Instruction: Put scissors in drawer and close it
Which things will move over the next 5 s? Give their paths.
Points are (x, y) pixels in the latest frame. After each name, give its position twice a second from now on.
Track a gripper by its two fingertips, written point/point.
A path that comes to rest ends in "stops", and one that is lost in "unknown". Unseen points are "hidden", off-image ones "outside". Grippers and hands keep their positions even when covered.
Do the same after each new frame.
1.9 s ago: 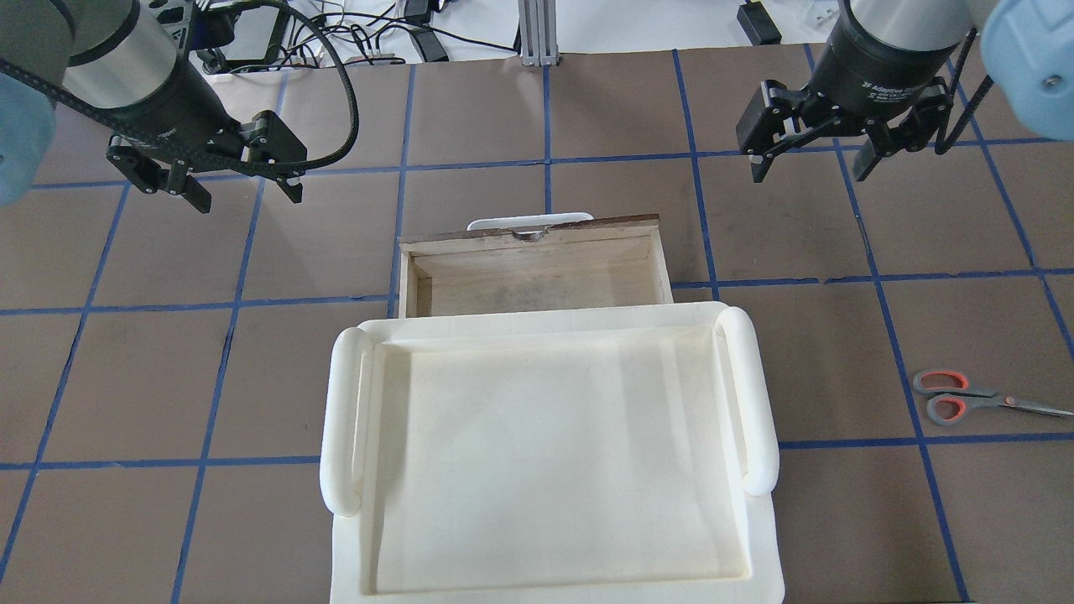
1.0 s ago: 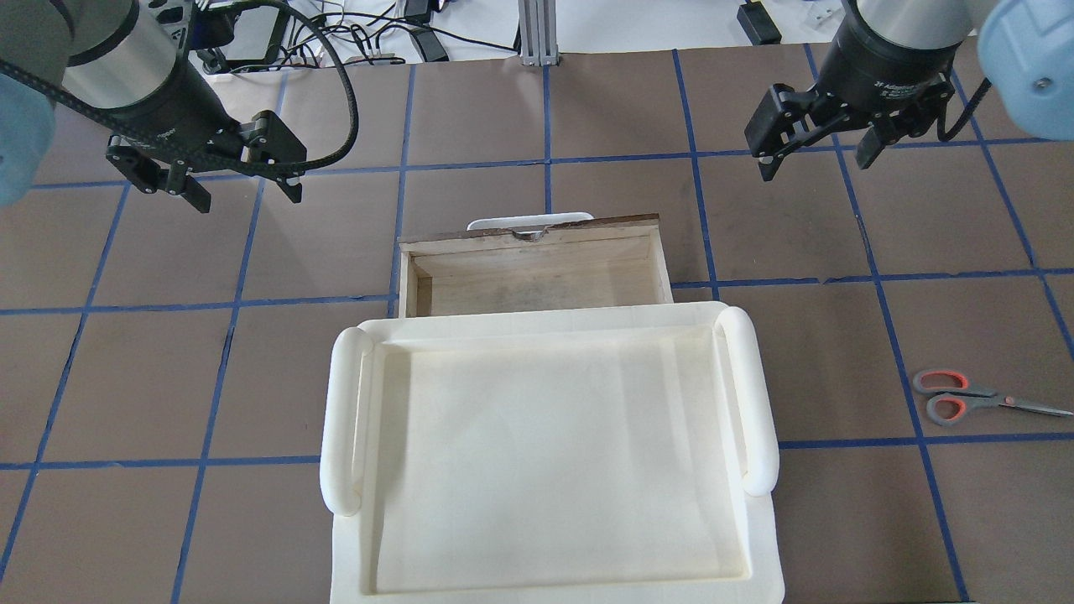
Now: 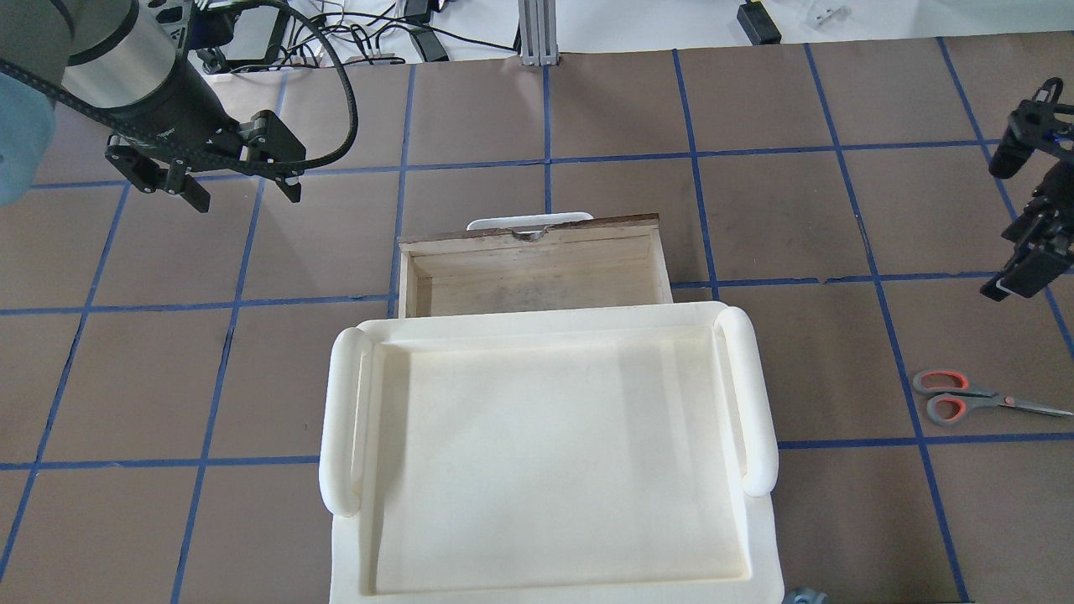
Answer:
red and grey scissors: (980, 399) (980, 399) (980, 399) (980, 399) (980, 399) (980, 400) (982, 403) (988, 394) (1016, 344) (994, 266) (885, 189)
robot's right gripper: (1002, 288)/(1023, 235) (1037, 370)/(1029, 308) (1026, 409)/(1009, 346) (1014, 415)/(993, 354) (1013, 420)/(991, 363) (1012, 421)/(993, 374) (1012, 409)/(1003, 387) (1019, 402)/(1010, 382) (1052, 363)/(1043, 343) (1046, 265)/(1036, 245) (923, 185)/(913, 165)

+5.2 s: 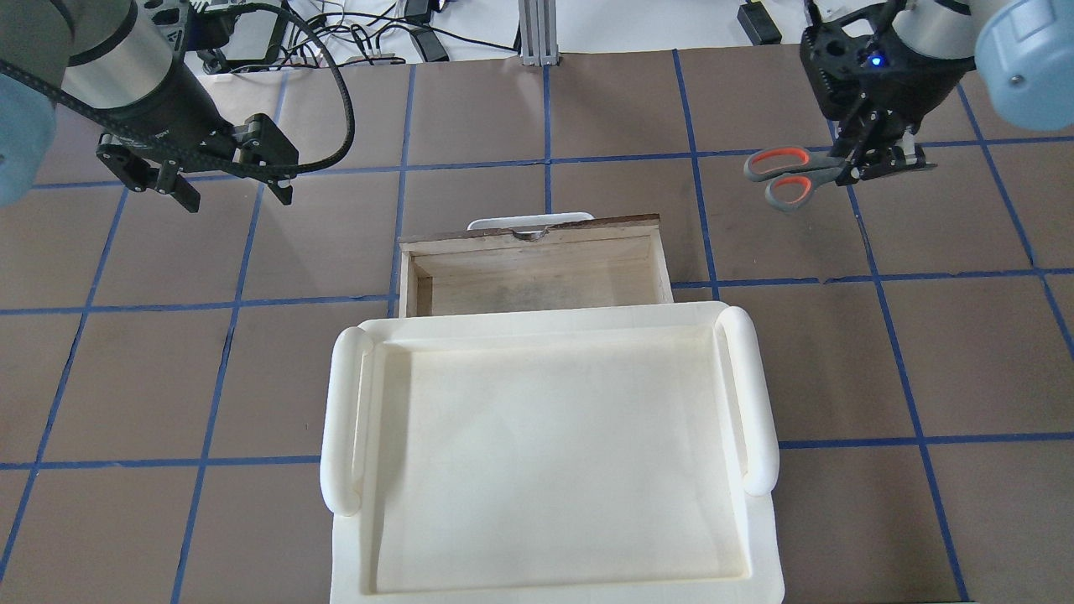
red and grey scissors: (821, 173) (660, 213) (548, 259) (511, 281) (507, 294) (509, 299) stops
robot's left gripper: (203, 211)/(288, 201) (203, 214)/(288, 205) (205, 217)/(290, 207) (206, 217)/(291, 208) (208, 217)/(292, 208) (208, 215)/(292, 205) (207, 212)/(290, 202) (213, 191)/(295, 180) (273, 155)/(351, 143) (357, 150)/(428, 138) (421, 165)/(485, 149)
robot's right gripper: (854, 179)/(846, 158) (677, 224)/(672, 202) (572, 270)/(568, 248) (538, 292)/(535, 271) (534, 303)/(532, 283) (535, 315)/(530, 272) (559, 289)/(554, 227) (658, 217)/(678, 148) (713, 181)/(776, 126) (715, 180)/(803, 153) (719, 200)/(813, 188)

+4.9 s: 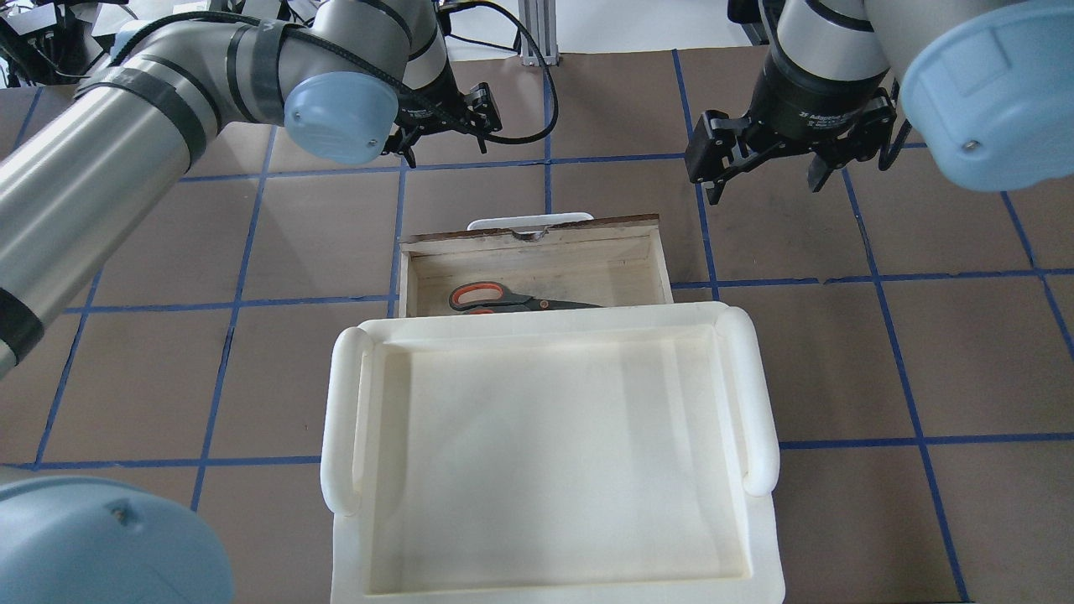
wooden drawer with white handle: (535, 289) (535, 289) (535, 289) (535, 289) (535, 289) (535, 289) (535, 299) (534, 308) (534, 320) (535, 333) (537, 349)
robot's left gripper: (411, 161)/(476, 146) (459, 193)/(518, 173) (460, 213)/(518, 194) (456, 226)/(515, 208) (455, 234)/(514, 217) (453, 245)/(514, 228) (451, 250)/(512, 232) (447, 256)/(510, 239) (445, 265)/(510, 249) (444, 278)/(510, 263) (446, 290)/(513, 277)

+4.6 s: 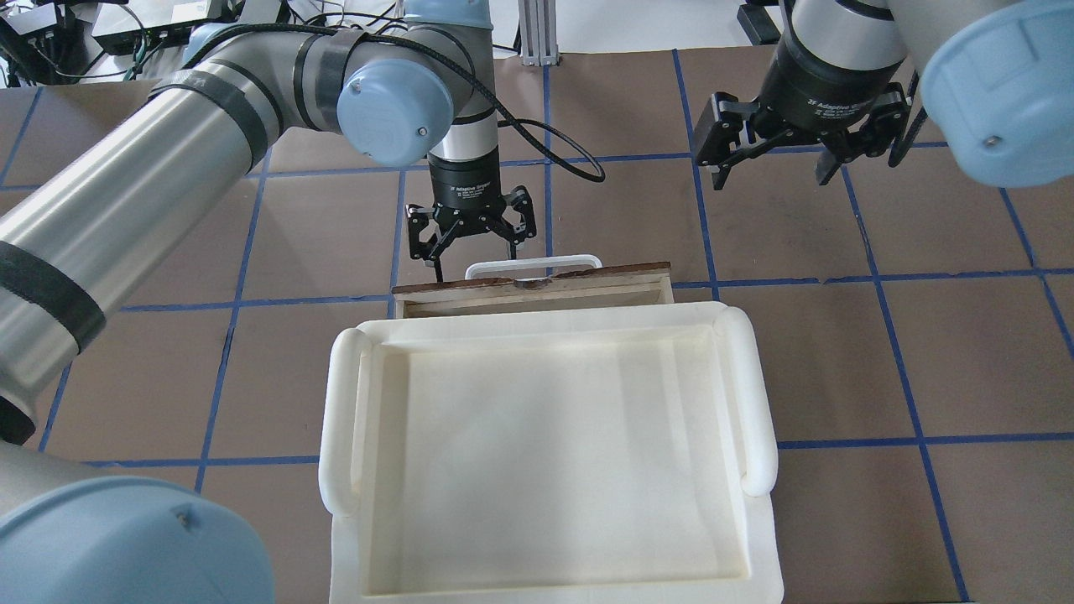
wooden drawer with white handle: (535, 337) (537, 354) (539, 370) (540, 383) hidden hidden hidden hidden hidden hidden hidden
robot's left gripper: (445, 282)/(511, 267) (446, 294)/(514, 281) (449, 311)/(517, 300) (449, 322)/(518, 313) (448, 330)/(518, 321) (452, 336)/(523, 329) (451, 339)/(523, 332) (448, 331)/(520, 323) (441, 277)/(513, 265) (373, 172)/(445, 163) (277, 117)/(354, 108)

